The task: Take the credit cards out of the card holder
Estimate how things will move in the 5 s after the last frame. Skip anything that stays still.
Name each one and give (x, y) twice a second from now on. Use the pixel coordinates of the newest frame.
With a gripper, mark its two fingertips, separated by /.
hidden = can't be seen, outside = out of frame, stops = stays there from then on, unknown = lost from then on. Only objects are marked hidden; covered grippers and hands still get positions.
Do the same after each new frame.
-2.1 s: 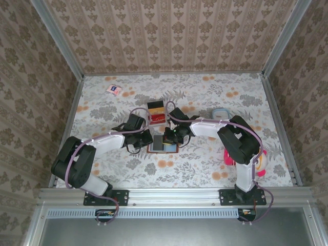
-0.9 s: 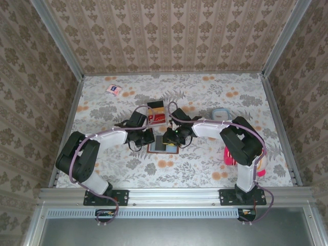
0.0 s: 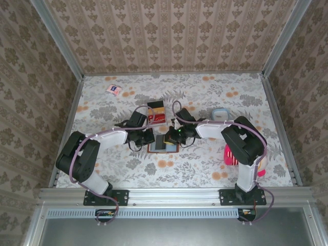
black credit card: (160, 142) (168, 139) (165, 126) (159, 114) (156, 111) (154, 110) (151, 107) (149, 104) (153, 94) (155, 101) (155, 104)
robot's left gripper: (153, 141)/(153, 141) (152, 140)/(154, 139) (143, 125)/(155, 119) (148, 115)/(153, 110) (149, 114)/(152, 110) (149, 111)/(151, 109) (151, 109)/(151, 109) (147, 101)/(147, 101) (154, 91)/(154, 91) (155, 98)/(155, 98) (156, 101)/(156, 101)
robot's right gripper: (165, 141)/(166, 142) (172, 138)/(172, 138) (169, 126)/(169, 126) (163, 113)/(163, 113) (161, 112)/(161, 112) (159, 111)/(159, 112) (159, 113)/(160, 115) (171, 111)/(181, 116) (181, 112)/(195, 117) (182, 113)/(195, 118) (181, 114)/(195, 120)

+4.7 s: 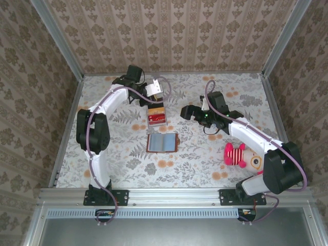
robot's left gripper: (156, 100)/(156, 100) (156, 100)/(156, 100) (155, 98)/(156, 103) (145, 89)/(151, 97) (126, 106)/(142, 110) (114, 120)/(129, 116) (109, 125)/(124, 119) (122, 132)/(134, 127) (147, 136)/(151, 135) (152, 142)/(154, 141) (152, 141)/(155, 140)
robot's right gripper: (182, 114)/(196, 119) (181, 114)/(195, 120) (181, 114)/(194, 120) (175, 118)/(188, 123) (157, 134)/(168, 133) (157, 139)/(169, 137) (161, 141)/(172, 138) (164, 139)/(172, 138) stops

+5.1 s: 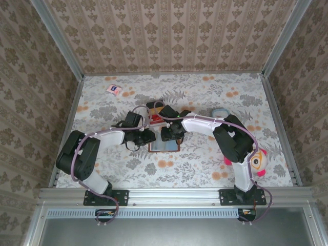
robot's left gripper: (152, 141)/(155, 140) (154, 140)/(156, 139) (156, 140)/(158, 139) (160, 138)/(162, 137) (168, 139)/(176, 136) (165, 134)/(172, 131) (139, 137)/(148, 131) (141, 138)/(149, 132) (148, 139)/(152, 136) (154, 145)/(157, 143) (154, 146)/(158, 144)
robot's right gripper: (165, 139)/(171, 138) (165, 139)/(171, 138) (163, 138)/(170, 138) (164, 129)/(172, 130) (176, 121)/(185, 124) (175, 122)/(185, 125) (158, 136)/(168, 137) (161, 142)/(170, 141) (164, 142)/(171, 141) stops

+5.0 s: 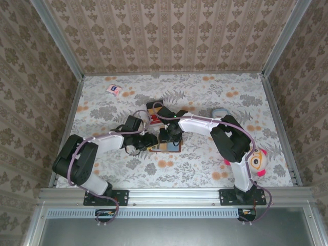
gold credit card: (161, 142) (162, 142) (163, 142) (165, 141) (167, 140) (168, 140) (170, 138) (177, 139) stops
robot's left gripper: (154, 146)/(158, 144) (155, 146)/(158, 145) (156, 146)/(160, 144) (159, 144)/(162, 142) (160, 143)/(164, 141) (164, 141)/(166, 140) (170, 141)/(174, 139) (171, 140)/(181, 134) (155, 136)/(168, 130) (162, 138)/(168, 134) (168, 138)/(172, 136)
robot's right gripper: (164, 142)/(170, 141) (164, 142)/(170, 141) (164, 141)/(171, 141) (166, 139)/(173, 139) (167, 138)/(174, 139) (169, 132)/(176, 132) (179, 125)/(188, 127) (183, 124)/(195, 127) (175, 129)/(181, 130) (178, 135)/(182, 136) (180, 136)/(184, 137)

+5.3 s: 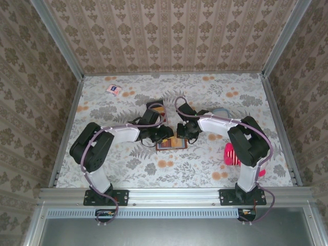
gold credit card: (177, 139) (176, 139) (176, 139) (172, 137) (167, 133) (162, 130) (160, 121) (164, 110) (165, 98) (165, 95) (166, 93)
robot's left gripper: (169, 139)/(173, 136) (170, 139)/(174, 137) (170, 140)/(174, 138) (170, 139)/(173, 138) (169, 135)/(169, 135) (159, 133)/(159, 133) (156, 120)/(156, 120) (160, 109)/(160, 109) (158, 103)/(160, 100) (160, 96)/(161, 96) (162, 96)/(162, 96)
robot's right gripper: (180, 137)/(184, 137) (180, 137)/(184, 138) (180, 137)/(183, 138) (178, 137)/(182, 138) (179, 137)/(182, 137) (178, 133)/(181, 134) (171, 112)/(179, 115) (166, 104)/(168, 107) (166, 94)/(167, 94) (166, 88)/(166, 89) (167, 90)/(168, 98)

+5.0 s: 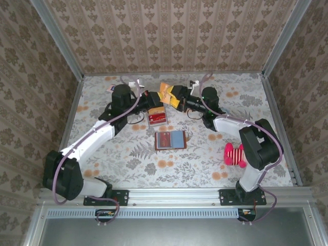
gold credit card: (166, 93) (163, 98) (160, 103) (156, 108) (156, 109) stops
robot's left gripper: (162, 96)/(162, 96) (159, 104)/(159, 104) (153, 102)/(153, 102) (152, 108)/(152, 108) (152, 108)/(152, 108) (152, 106)/(152, 108) (151, 101)/(153, 106) (140, 100)/(152, 108) (135, 122)/(149, 123) (130, 126)/(145, 125) (122, 127)/(139, 125)
robot's right gripper: (168, 90)/(168, 98) (176, 102)/(184, 112) (180, 114)/(191, 123) (181, 115)/(192, 124) (182, 116)/(192, 125) (182, 117)/(193, 126) (183, 118)/(193, 127) (167, 129)/(175, 132) (164, 136)/(171, 137) (166, 139)/(178, 138) (168, 141)/(179, 139)

